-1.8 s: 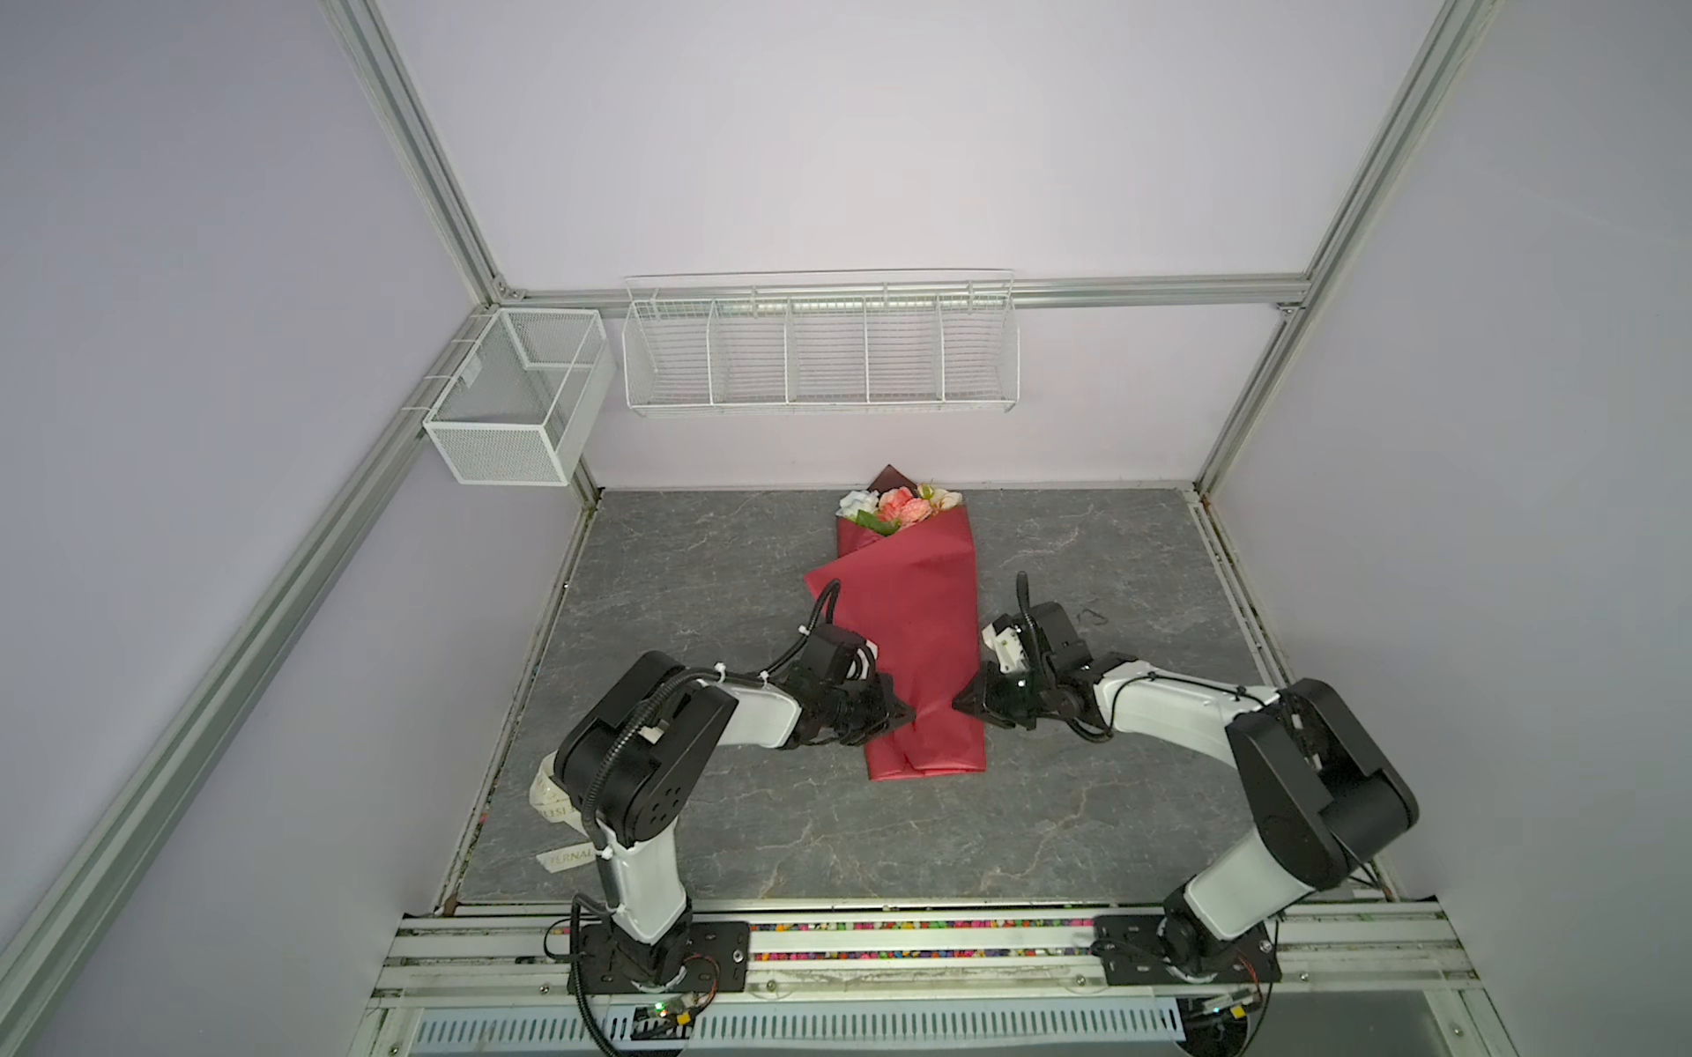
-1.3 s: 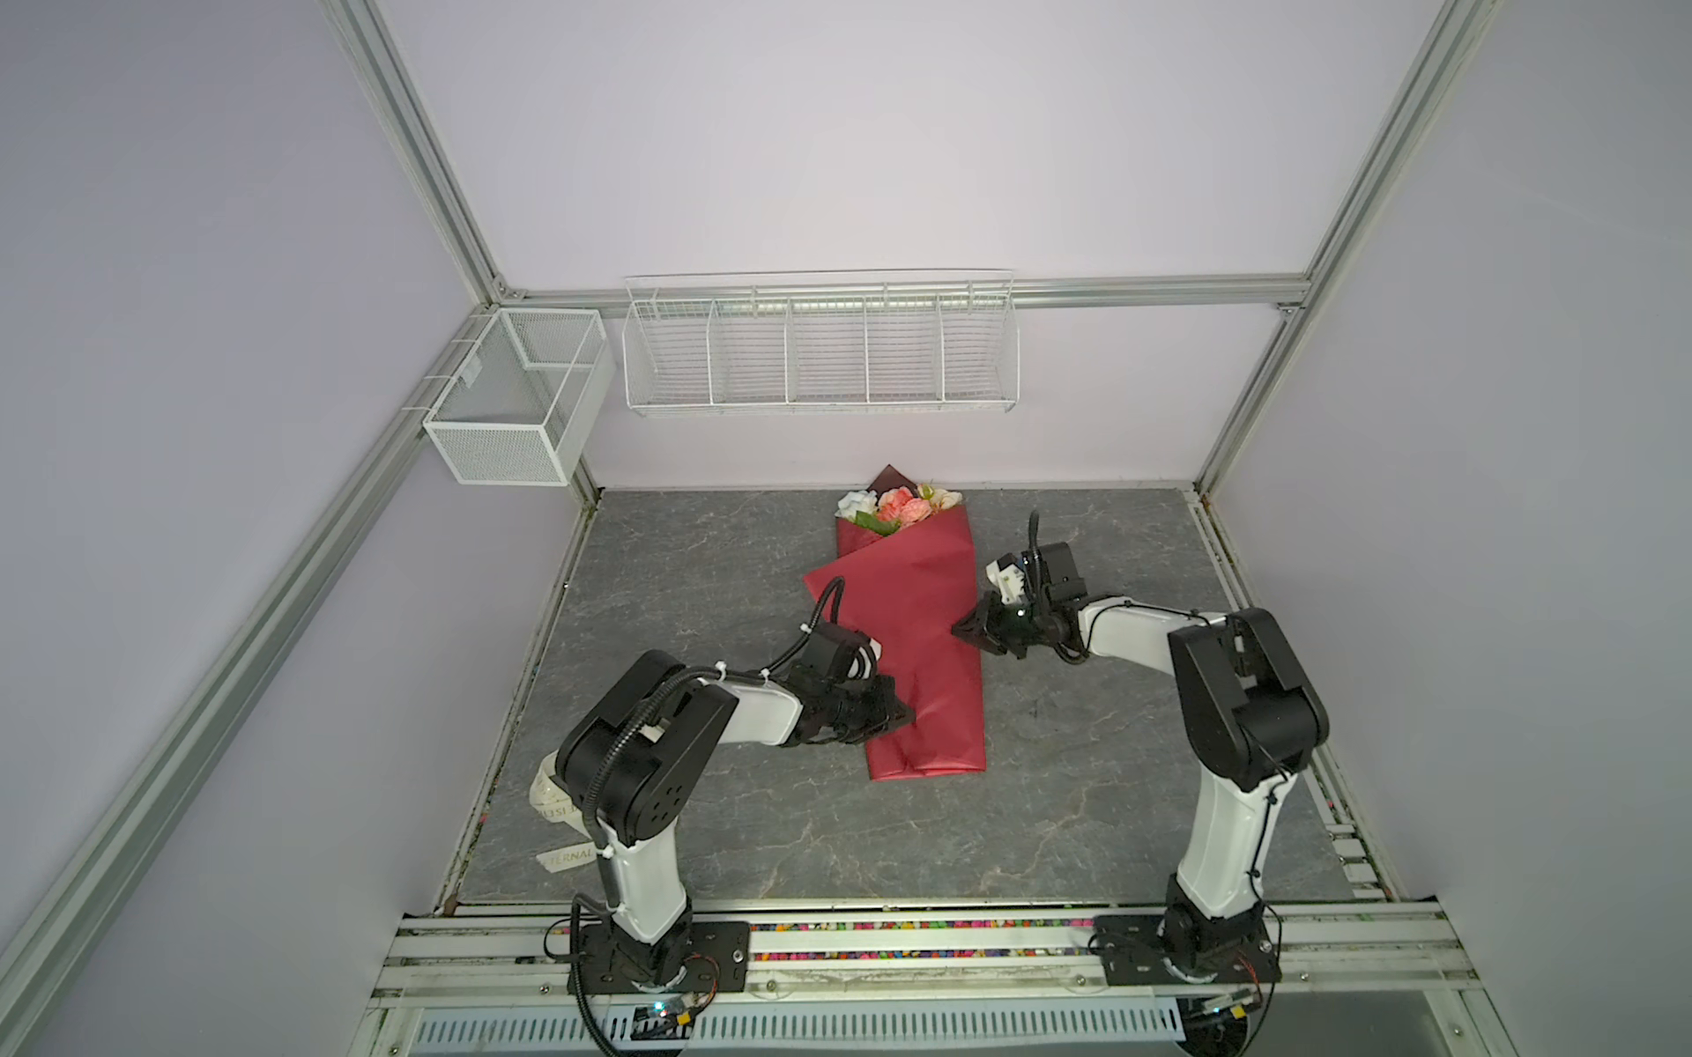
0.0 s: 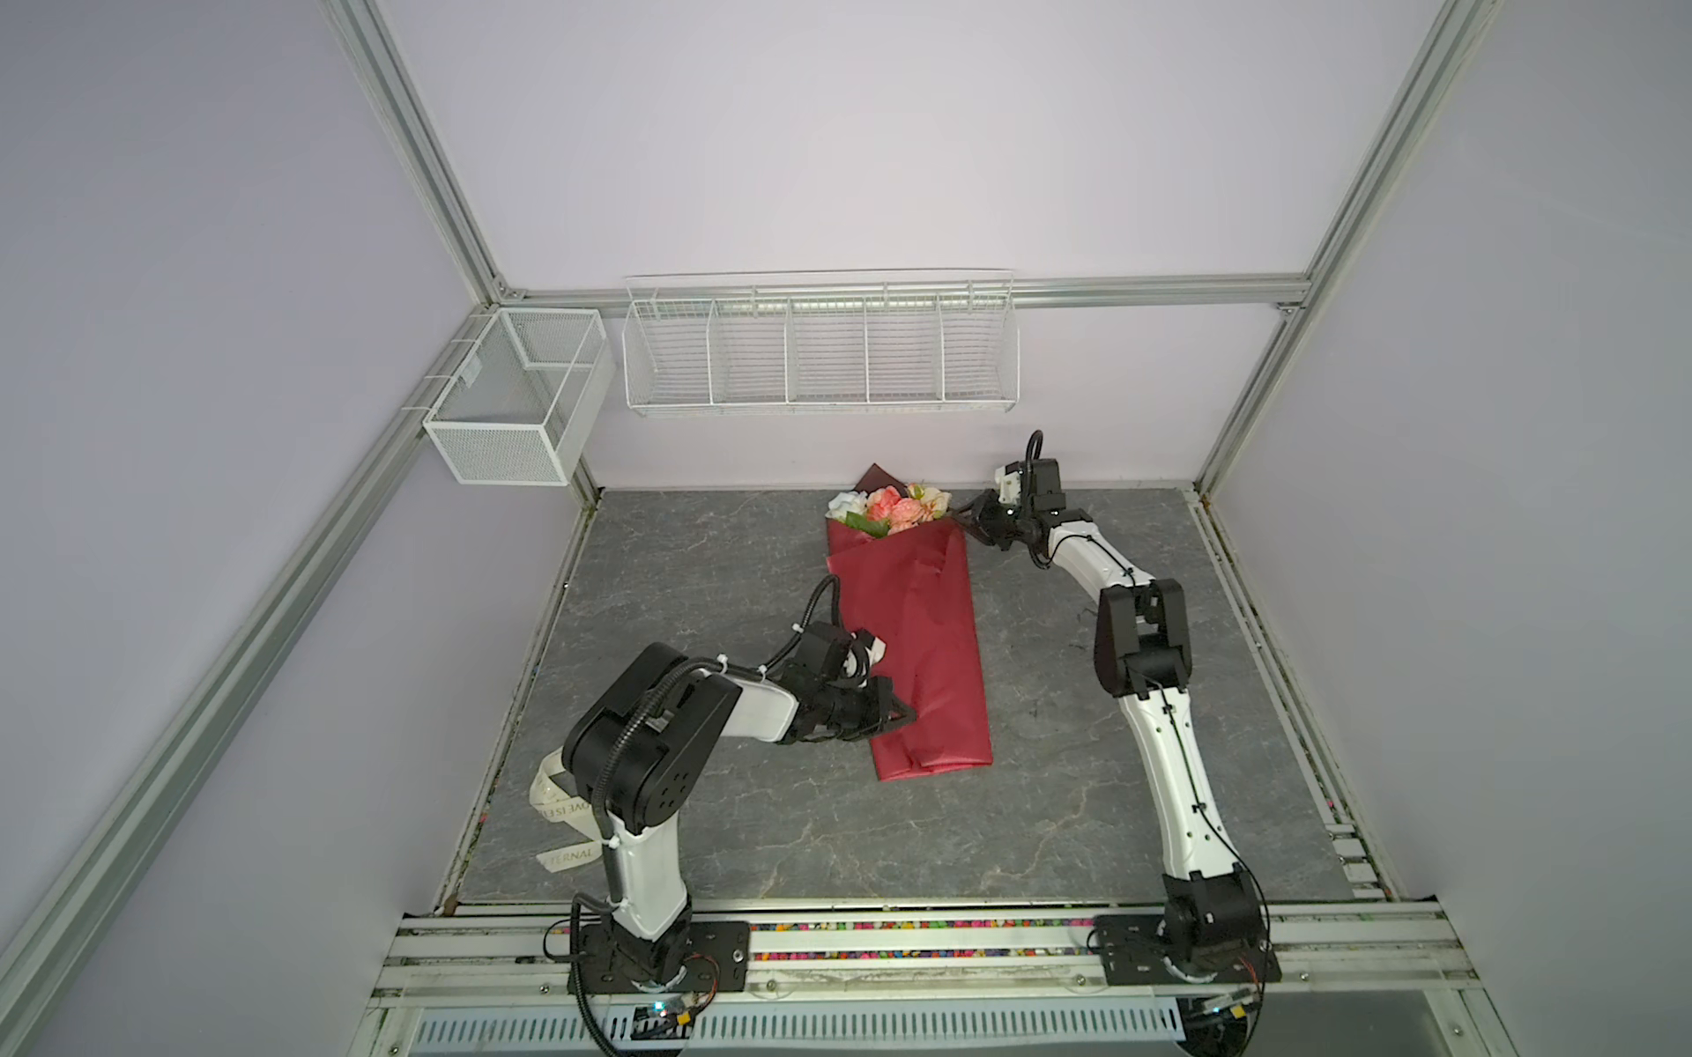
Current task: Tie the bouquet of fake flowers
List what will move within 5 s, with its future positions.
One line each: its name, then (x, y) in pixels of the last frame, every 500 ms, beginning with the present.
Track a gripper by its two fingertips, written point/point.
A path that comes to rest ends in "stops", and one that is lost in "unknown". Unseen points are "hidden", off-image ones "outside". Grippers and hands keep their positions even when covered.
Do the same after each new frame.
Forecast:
left gripper: (912, 708)/(904, 719) (921, 674)/(913, 686) (916, 633)/(908, 647) (865, 583)/(857, 597) (862, 602)/(854, 613) (859, 600)/(851, 613) (903, 657)/(894, 670) (943, 727)/(932, 739) (933, 743)/(923, 753) stops
right gripper: (954, 513)/(962, 526) (949, 607)/(955, 618) (940, 687)/(946, 697) (926, 704)/(934, 714) (941, 722)/(949, 733) (944, 748)/(952, 759) (941, 756)/(949, 766) (949, 749)/(956, 760) (968, 748)/(976, 758) (972, 750)/(980, 768) (991, 692)/(999, 713)

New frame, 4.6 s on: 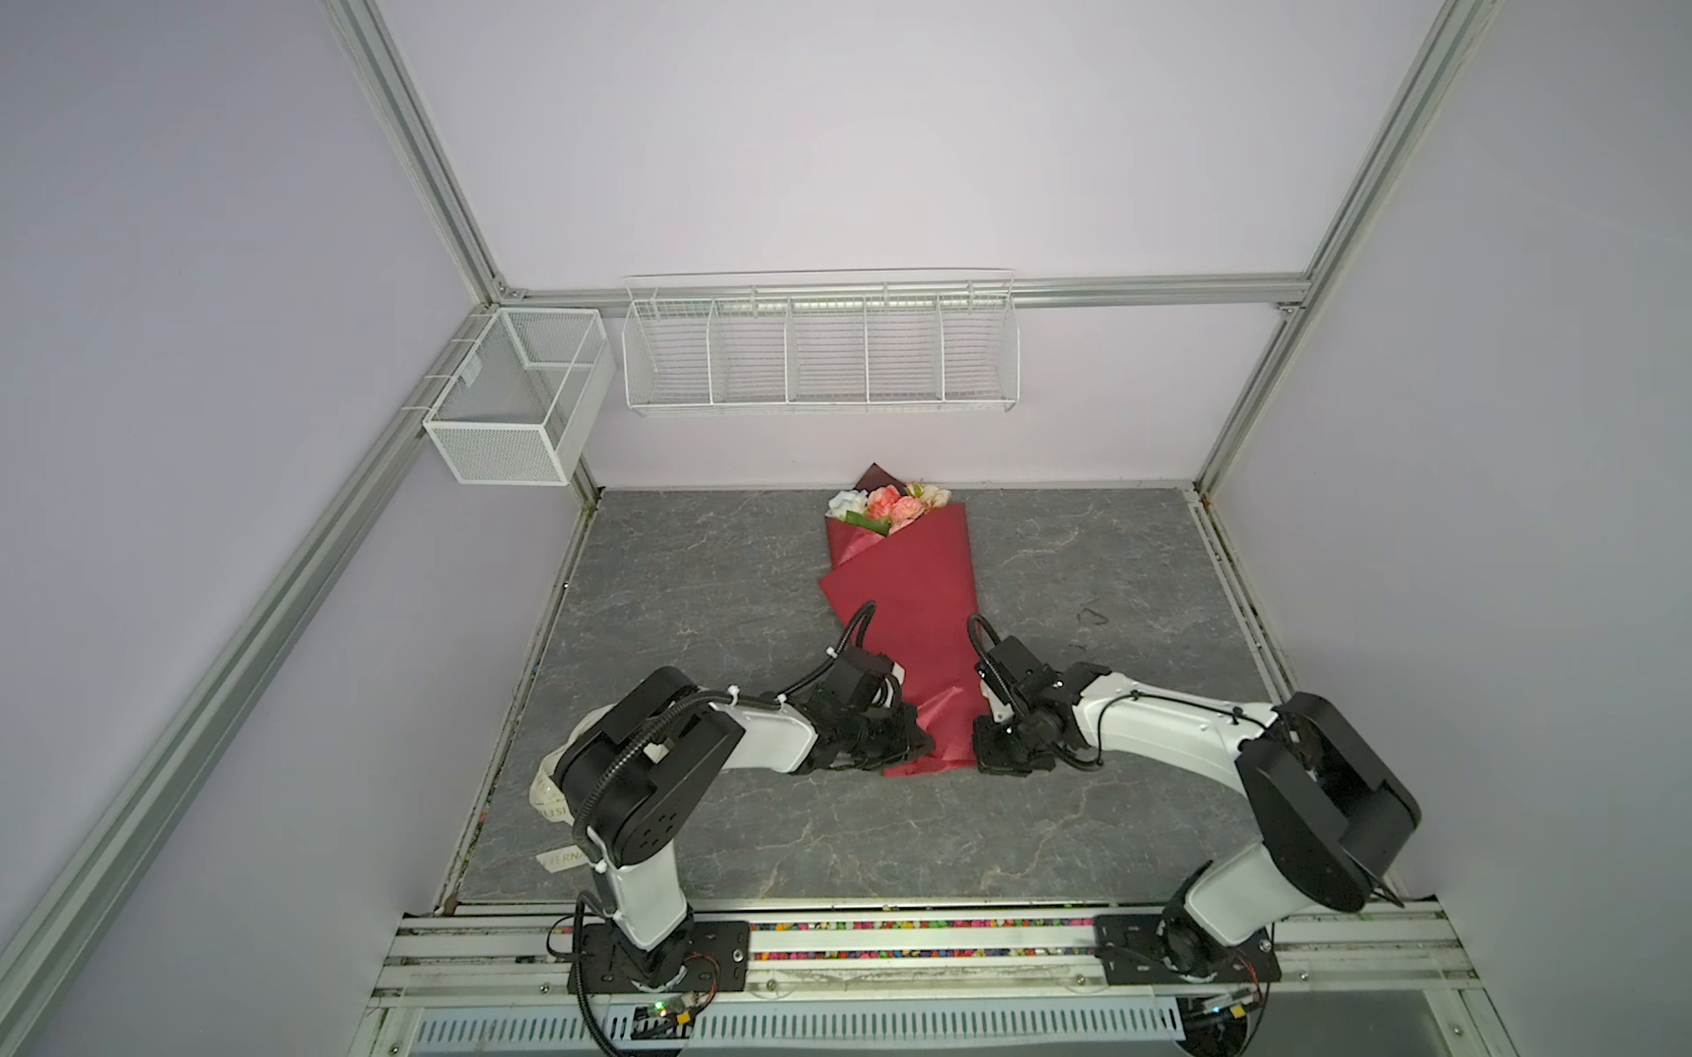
bouquet wrapped in red paper: (909, 626) (909, 626) (909, 626) (909, 626) (909, 626) (909, 626) (909, 626) (909, 626) (907, 614) (903, 592) (901, 587)
left gripper: (933, 743)/(923, 753) (933, 743)/(923, 753) (933, 743)/(923, 753) (933, 743)/(923, 753) (931, 743)/(923, 753) (931, 743)/(923, 753) (940, 705)/(927, 726) (890, 683)/(877, 704) (872, 653)/(859, 671) (874, 619)/(863, 632) (858, 605)/(845, 625)
right gripper: (973, 750)/(981, 769) (991, 692)/(999, 713) (987, 692)/(993, 712) (982, 704)/(989, 721) (979, 734)/(987, 750) (985, 748)/(992, 764) (1002, 703)/(1010, 718) (983, 680)/(993, 694) (968, 658)/(978, 671) (955, 635)/(966, 648) (969, 615)/(982, 630)

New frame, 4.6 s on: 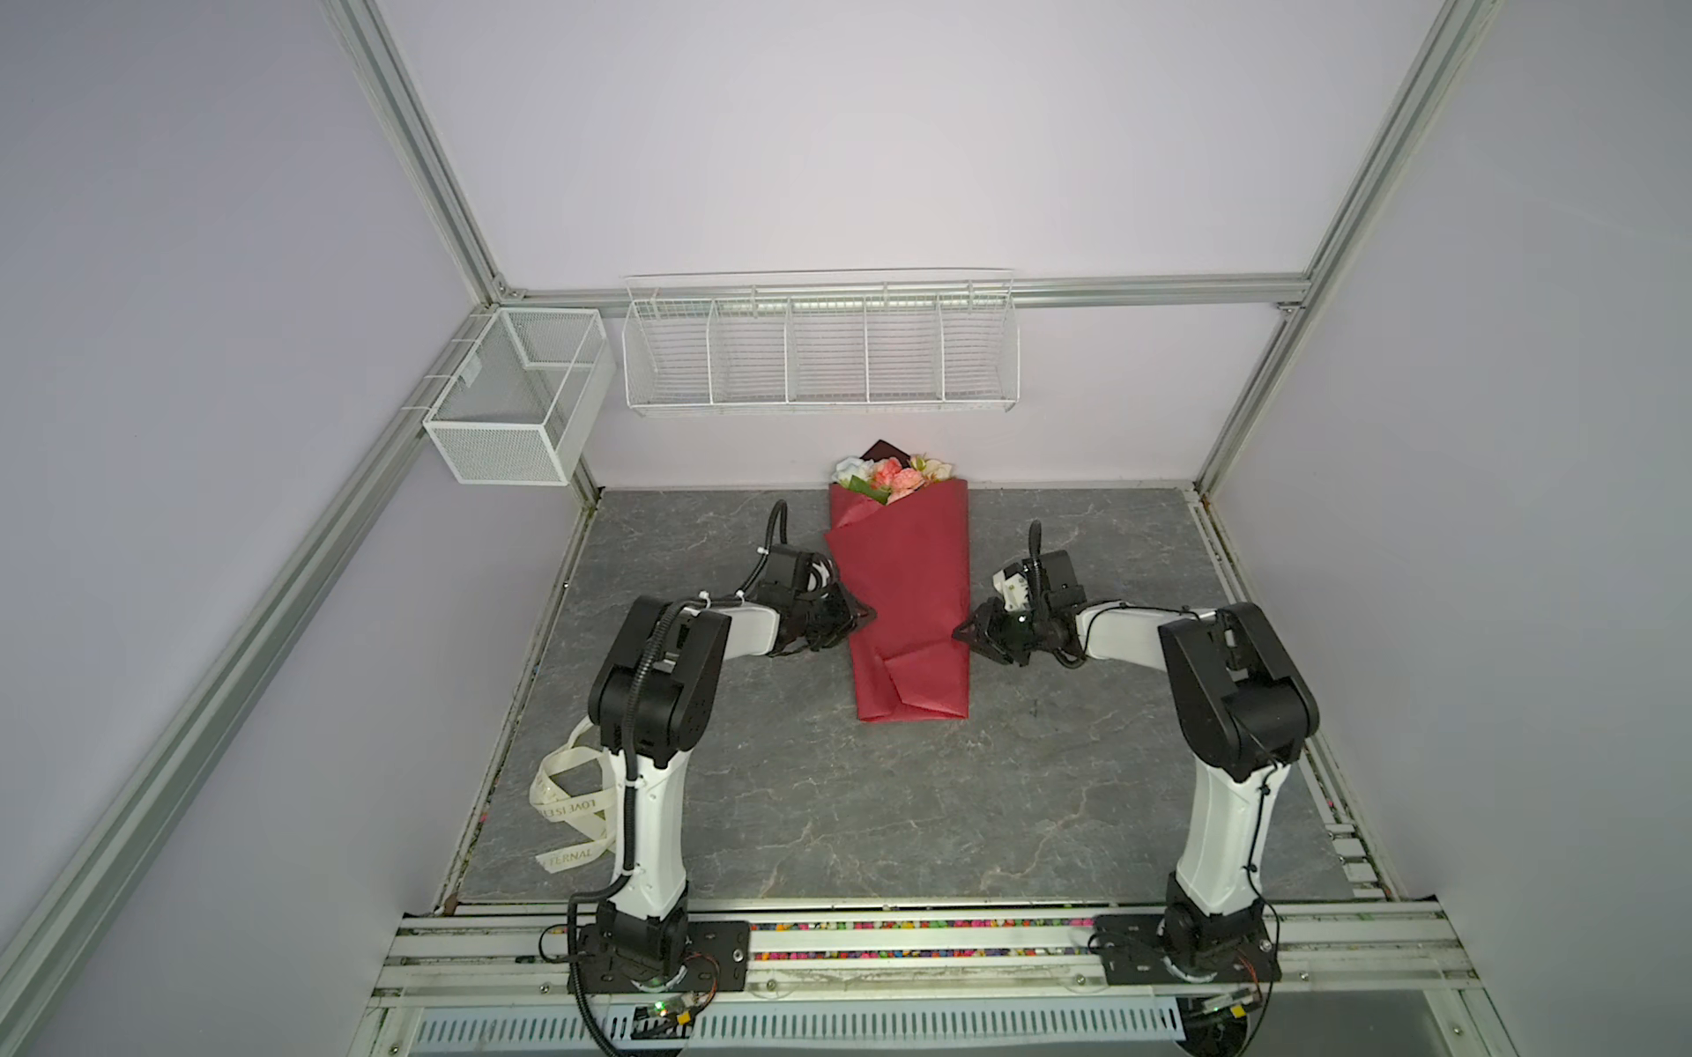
cream ribbon: (603, 787) (603, 787) (603, 787) (603, 787) (605, 786) (617, 782) (620, 784) (621, 785) (627, 782) (664, 772) (739, 760)
left gripper: (875, 610)/(864, 621) (851, 602)/(838, 626) (724, 676)/(703, 700) (657, 700)/(626, 739) (651, 719)/(618, 763) (662, 725)/(643, 751) (693, 741)/(671, 767) (713, 749)/(690, 775) (727, 743)/(709, 765) (766, 714)/(754, 734) (825, 662)/(816, 679)
right gripper: (952, 629)/(962, 642) (976, 610)/(989, 626) (986, 642)/(1012, 687) (984, 663)/(1007, 703) (986, 663)/(1009, 703) (999, 665)/(1020, 706) (1011, 676)/(1030, 721) (1010, 683)/(1029, 727) (998, 683)/(1016, 722) (993, 683)/(1002, 722) (983, 687)/(976, 729)

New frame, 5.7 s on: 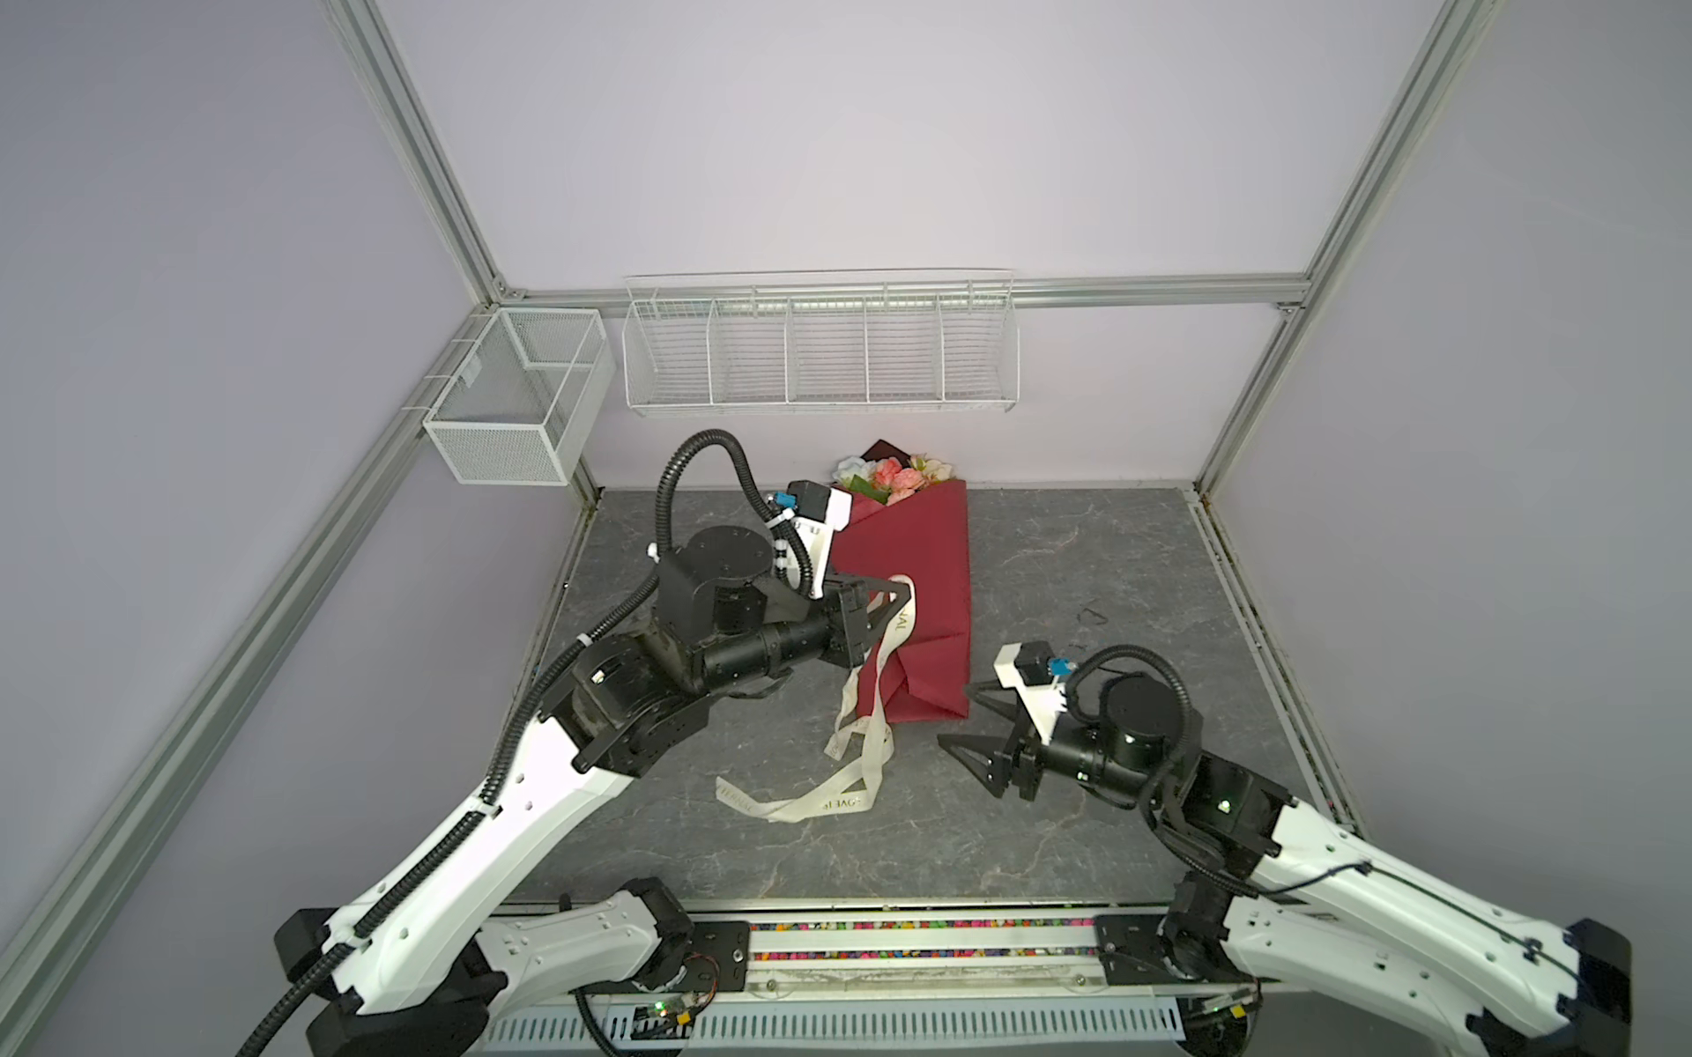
cream ribbon: (843, 743) (829, 749) (815, 755) (801, 761) (877, 735) (950, 731) (984, 756) (984, 756) (986, 750) (959, 734) (895, 722)
left gripper: (907, 589)/(901, 602) (867, 610)/(862, 623) (827, 630)/(822, 643) (788, 650)/(783, 663) (806, 666)/(803, 680) (839, 701)/(833, 716) (863, 759)/(851, 778) (882, 796)/(868, 813) (845, 763)/(832, 778) (715, 683)/(708, 696) (596, 653)/(588, 667)
right gripper: (970, 692)/(939, 740) (931, 708)/(915, 750) (893, 724)/(891, 761) (854, 740)/(867, 772) (1052, 683)/(1065, 703) (1195, 660)/(1202, 674) (1177, 688)/(1183, 706) (1169, 683)/(1175, 704) (1190, 677)/(1192, 698) (1232, 667)/(1229, 686) (1228, 667)/(1229, 683)

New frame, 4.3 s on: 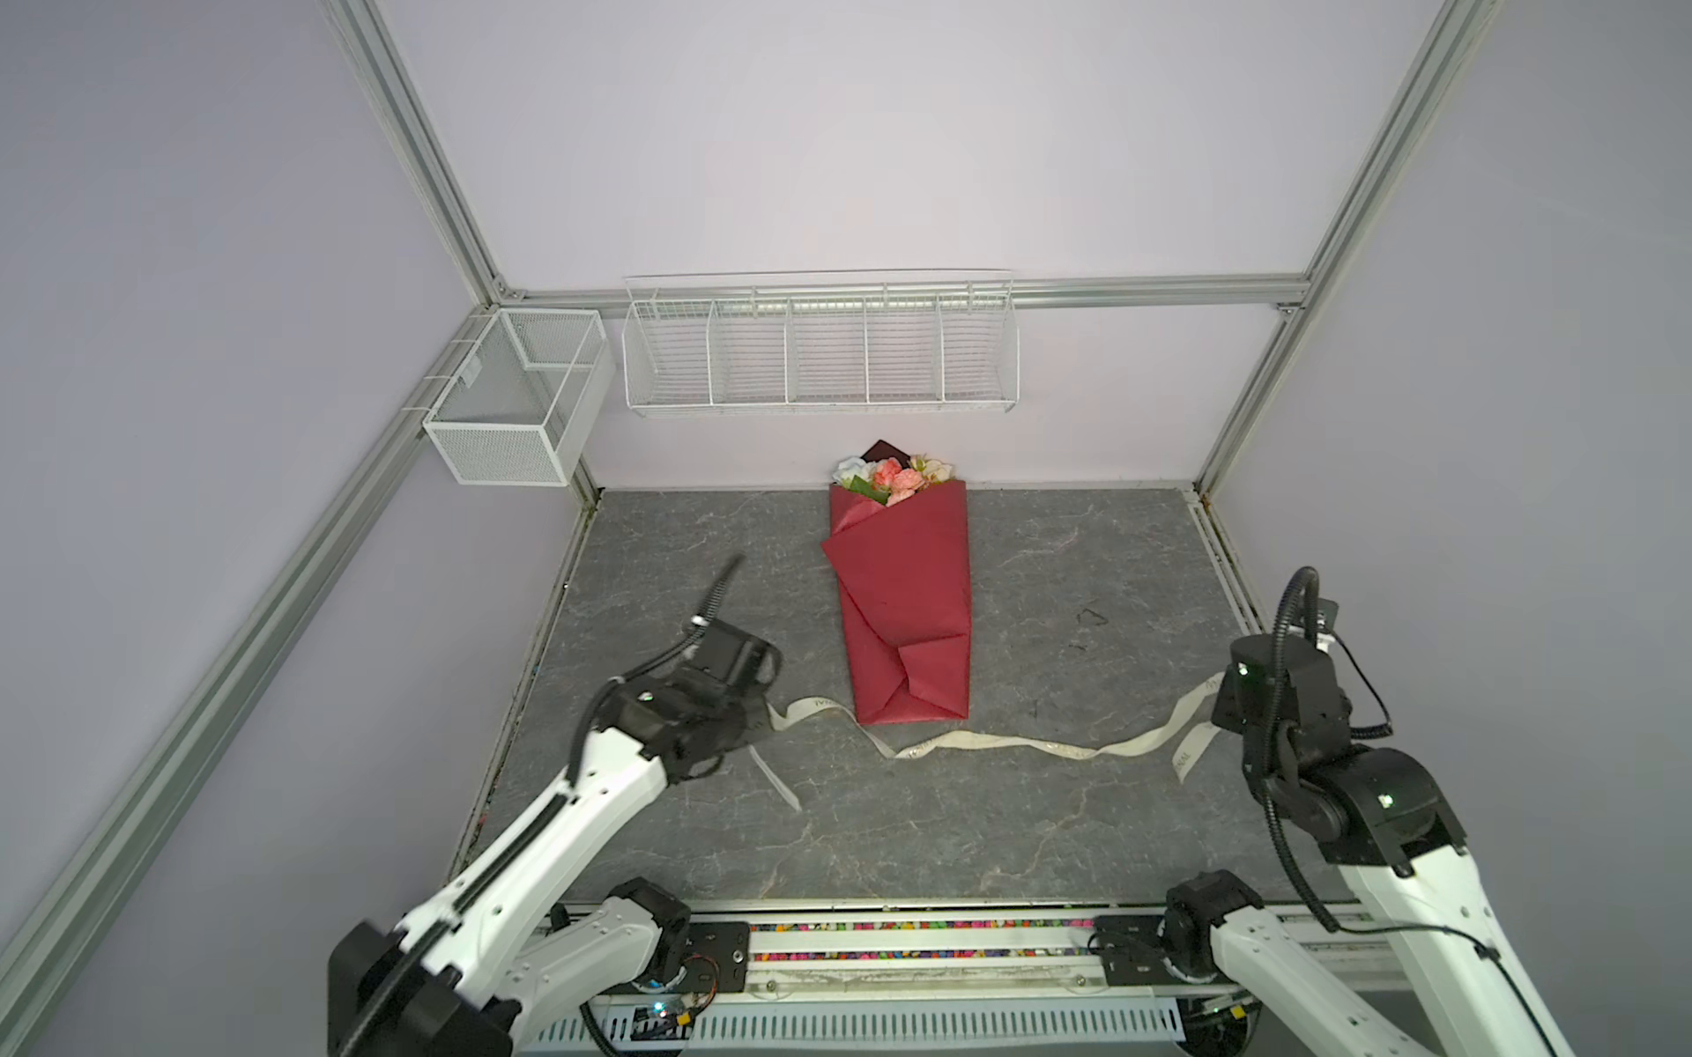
cream ribbon: (991, 740) (894, 721) (899, 724) (906, 724) (907, 726) (907, 727) (907, 727) (907, 727) (914, 724) (899, 730) (892, 732)
left gripper: (777, 700)/(769, 713) (592, 647)/(584, 661) (603, 663)/(595, 679) (591, 666)/(583, 679) (599, 664)/(586, 686) (603, 666)/(589, 689) (608, 666)/(595, 687) (607, 666)/(594, 687) (590, 662)/(577, 683) (558, 647)/(545, 668) (551, 653)/(534, 679)
right gripper: (1221, 674)/(1219, 695) (1253, 653)/(1251, 669) (1179, 695)/(1187, 711) (1186, 669)/(1192, 685) (1137, 689)/(1151, 721) (1147, 722)/(1175, 756) (1140, 718)/(1176, 755) (1147, 711)/(1173, 743) (1221, 679)/(1242, 708) (1251, 673)/(1268, 704) (1249, 666)/(1268, 694)

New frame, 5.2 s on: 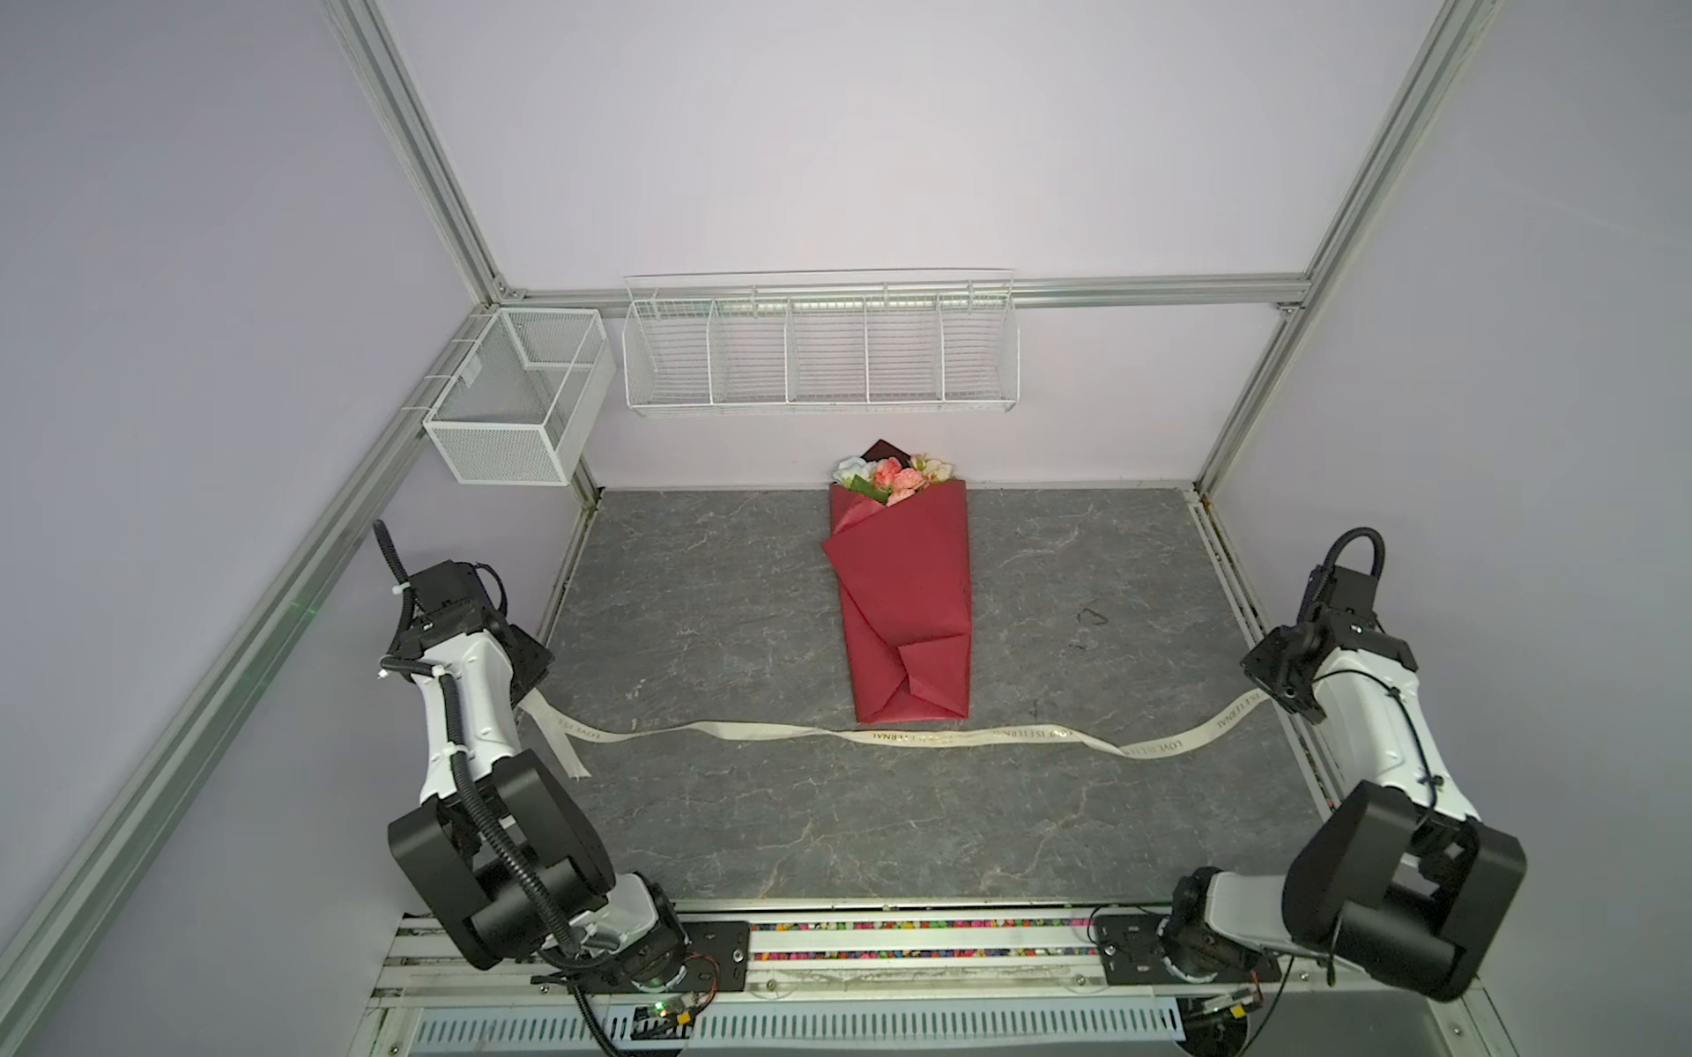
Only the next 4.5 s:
bouquet wrapped in red paper: (901, 587) (901, 587) (901, 587) (901, 587) (901, 587) (901, 587) (901, 586) (899, 581) (901, 633) (903, 685)
left gripper: (553, 658)/(534, 687) (633, 621)/(616, 650) (754, 589)/(743, 615) (813, 568)/(802, 596) (834, 546)/(821, 577) (849, 539)/(837, 562) (859, 537)/(849, 550) (859, 539)/(849, 550) (861, 581)/(851, 591) (864, 623)/(853, 633)
right gripper: (1243, 663)/(1264, 690) (1194, 640)/(1220, 673) (1095, 610)/(1120, 639) (1022, 582)/(1048, 611) (977, 553)/(1001, 586) (947, 536)/(966, 559) (926, 527)/(941, 537) (928, 531)/(939, 539) (932, 574)/(943, 583) (937, 617)/(947, 627)

